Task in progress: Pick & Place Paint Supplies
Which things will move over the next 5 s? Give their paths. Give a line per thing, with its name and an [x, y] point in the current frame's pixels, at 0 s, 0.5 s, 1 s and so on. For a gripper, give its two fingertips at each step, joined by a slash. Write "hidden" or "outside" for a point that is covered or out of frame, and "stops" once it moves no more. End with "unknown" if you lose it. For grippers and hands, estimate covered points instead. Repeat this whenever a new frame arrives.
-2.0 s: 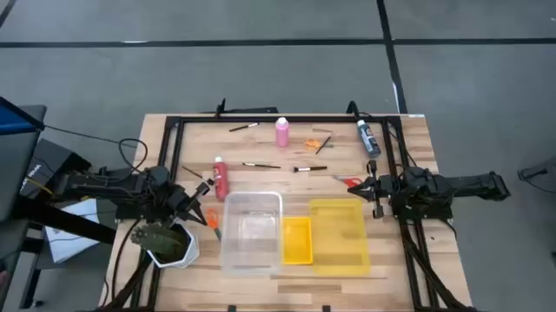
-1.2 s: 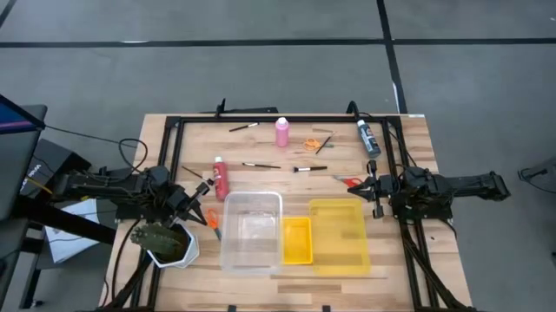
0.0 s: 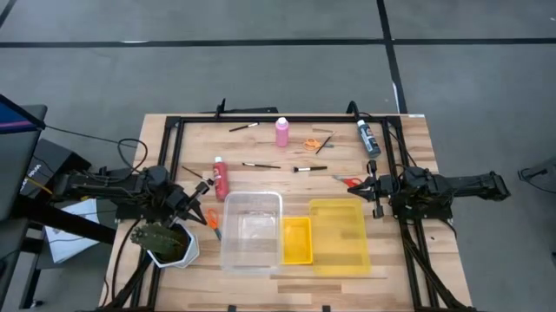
robot's left gripper: [206, 225]/[206, 225] [206, 167]/[206, 167] [187, 141]/[187, 141] [186, 136]/[186, 136] [183, 140]/[181, 140] [175, 124]/[170, 128] [183, 123]/[178, 128] [193, 125]/[188, 130] stops
robot's right gripper: [347, 190]/[347, 190] [347, 189]/[347, 189] [366, 171]/[365, 171] [408, 129]/[408, 129] [388, 112]/[388, 110] [381, 111]/[392, 110] [367, 128]/[379, 125] [368, 141]/[379, 139] [364, 147]/[376, 143] stops

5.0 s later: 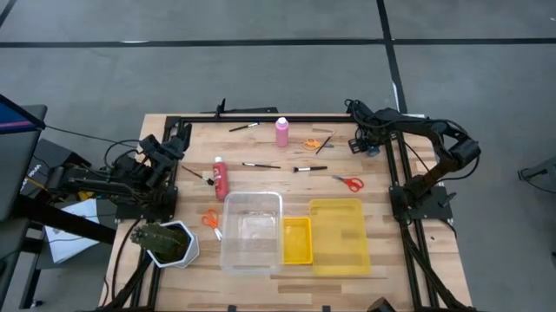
blue paint bottle: [367, 139] [367, 139] [361, 147] [358, 153] [347, 152] [331, 140] [312, 134] [305, 139] [303, 139] [302, 140] [299, 142]
robot's left gripper: [192, 124]/[188, 128] [192, 125]/[188, 129] [192, 125]/[188, 130] [192, 125]/[188, 130] [193, 126]/[188, 131] [224, 118]/[227, 127] [277, 109]/[279, 126] [287, 120]/[287, 136] [285, 125]/[286, 139] [285, 128]/[285, 138] [286, 128]/[286, 135]
robot's right gripper: [364, 149]/[375, 145] [364, 150]/[375, 146] [357, 163]/[368, 159] [355, 167]/[365, 163] [342, 165]/[350, 163] [328, 158]/[332, 154] [317, 153]/[320, 143] [316, 157]/[316, 144] [312, 160]/[312, 148] stops

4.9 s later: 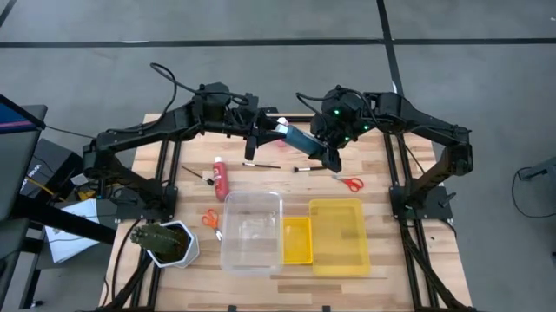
blue paint bottle: [301, 140] [293, 147] [283, 166] [270, 195] [257, 223] [256, 239] [262, 246] [264, 250] stops
robot's left gripper: [286, 128]/[286, 135] [284, 131]/[284, 137] [258, 152]/[257, 158] [245, 182]/[242, 189] [245, 215]/[242, 222] [261, 231]/[260, 239] [264, 234]/[266, 242] [265, 238]/[267, 245] [263, 240]/[265, 247] [260, 232]/[264, 250] [255, 212]/[259, 227]
robot's right gripper: [310, 158]/[310, 146] [304, 153]/[306, 139] [323, 116]/[327, 102] [324, 110]/[329, 98] [325, 113]/[330, 101] [327, 130]/[329, 115] [331, 134]/[332, 118] [334, 134]/[336, 119] stops

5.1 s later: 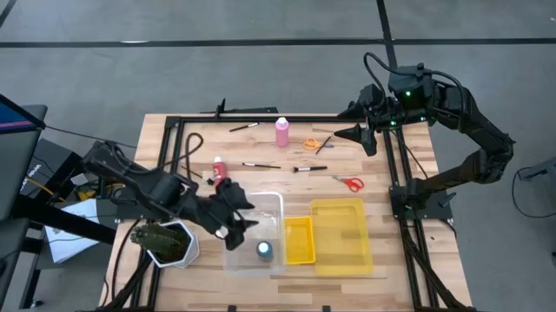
robot's left gripper: [254, 206]/[258, 220] [251, 170]/[255, 183] [229, 118]/[237, 129] [211, 90]/[219, 100] [211, 92]/[221, 98] [216, 100]/[226, 103] [212, 121]/[227, 123] [203, 142]/[221, 142] [208, 157]/[224, 154] stops
robot's right gripper: [335, 134]/[337, 118] [336, 135]/[339, 121] [336, 121]/[343, 110] [339, 106]/[349, 98] [341, 94]/[351, 86] stops

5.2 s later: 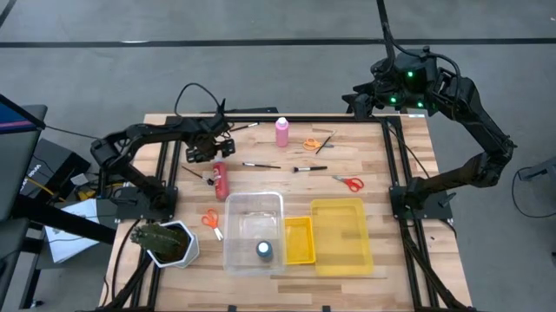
red paint bottle: [221, 179] [221, 179] [224, 169] [230, 147] [237, 139] [242, 146] stops
robot's left gripper: [210, 160]/[224, 157] [212, 162]/[223, 160] [217, 158]/[223, 157] [227, 115]/[232, 116] [229, 117]/[235, 118] [238, 126]/[244, 127] [237, 126]/[244, 127] [237, 126]/[246, 127] [241, 117]/[249, 122] [240, 129]/[243, 137] [243, 133]/[242, 145]

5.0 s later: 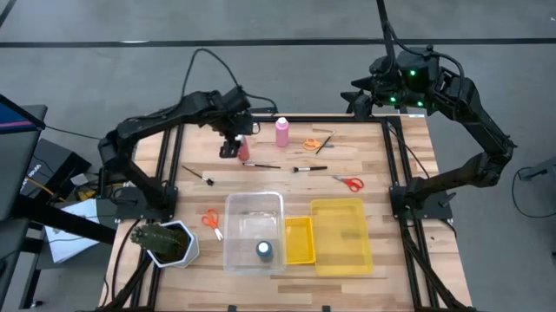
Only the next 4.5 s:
red paint bottle: [242, 147] [242, 147] [242, 147] [242, 147] [240, 145] [237, 140] [232, 143] [241, 151] [251, 171] [259, 202]
robot's left gripper: [243, 133]/[242, 145] [243, 130]/[242, 142] [238, 136]/[238, 147] [239, 135]/[239, 143] [239, 134]/[239, 140] [233, 130]/[234, 136] [225, 132]/[227, 138] [232, 137]/[234, 143] [240, 156]/[242, 162] [255, 180]/[257, 186]

